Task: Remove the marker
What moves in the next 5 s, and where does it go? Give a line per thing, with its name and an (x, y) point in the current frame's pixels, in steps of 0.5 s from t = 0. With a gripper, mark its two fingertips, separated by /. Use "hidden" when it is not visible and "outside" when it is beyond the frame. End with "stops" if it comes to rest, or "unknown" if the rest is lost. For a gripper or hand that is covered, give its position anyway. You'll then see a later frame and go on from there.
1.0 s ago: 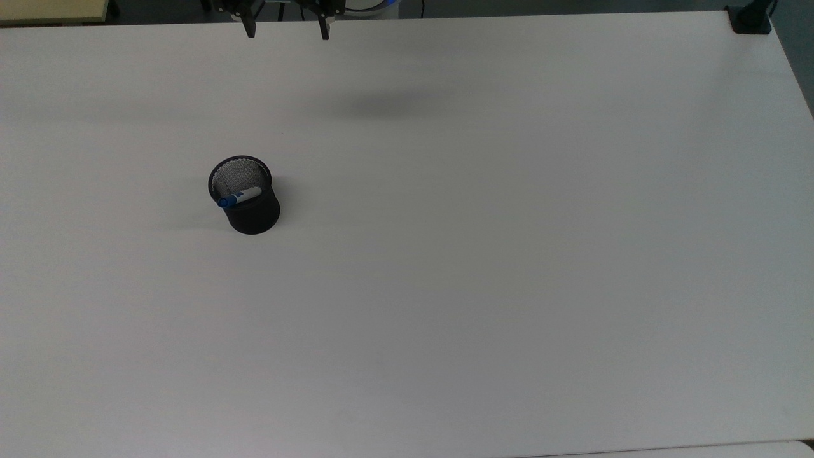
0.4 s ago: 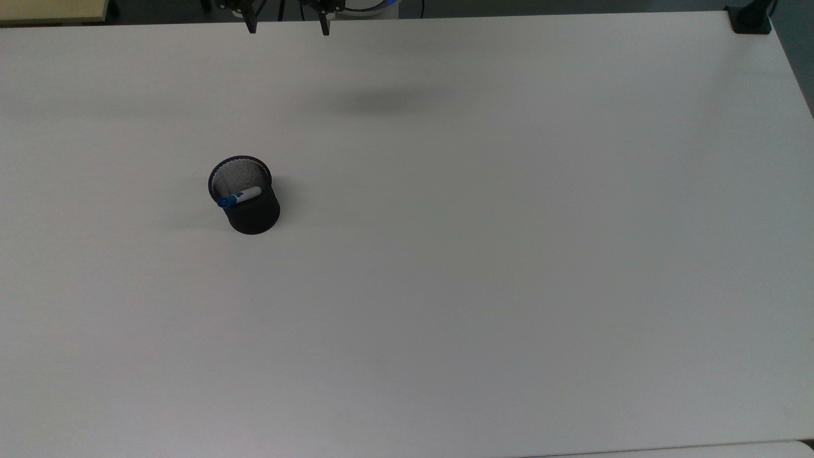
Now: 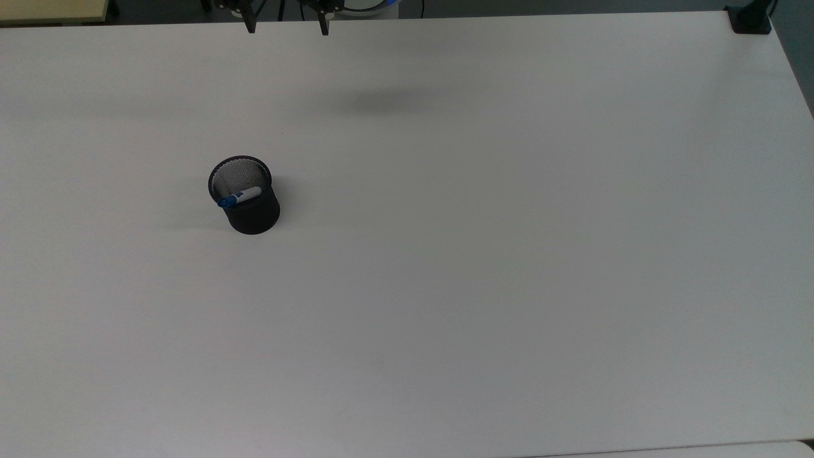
white marker with blue cap: (240, 197) (240, 197) (240, 197) (240, 197) (240, 197) (240, 197) (240, 197) (238, 196) (227, 181) (205, 142) (285, 124)
gripper: (257, 31)/(323, 33) (256, 32)/(322, 33) (248, 38)/(314, 40) (185, 109)/(249, 115) (172, 158)/(224, 164) (189, 196)/(233, 203) (215, 212)/(243, 216) (223, 214)/(234, 216) (210, 205)/(222, 207) (193, 154)/(206, 156) (286, 138)/(299, 138)

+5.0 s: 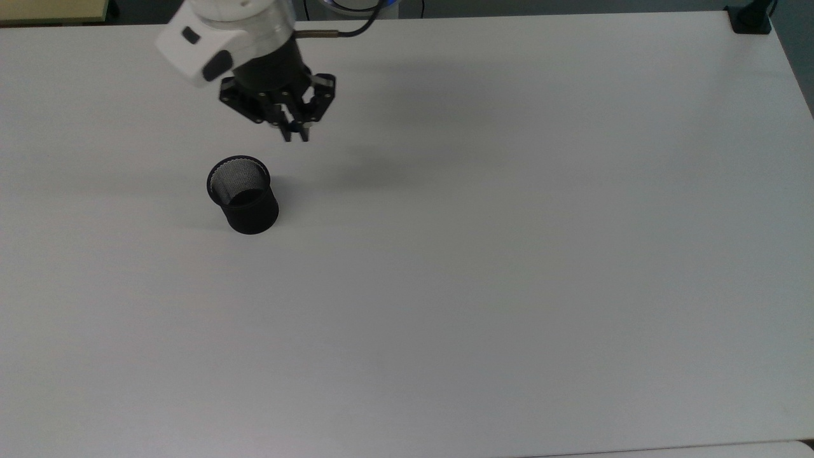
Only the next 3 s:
white marker with blue cap: (290, 123) hidden hidden (415, 169) (426, 169) (431, 168) (422, 169)
gripper: (292, 137)/(305, 136) (348, 161)/(359, 160) (382, 181)/(393, 180) (388, 201)/(405, 200) (345, 178)/(406, 177) (261, 117)/(329, 123) (226, 54)/(294, 61)

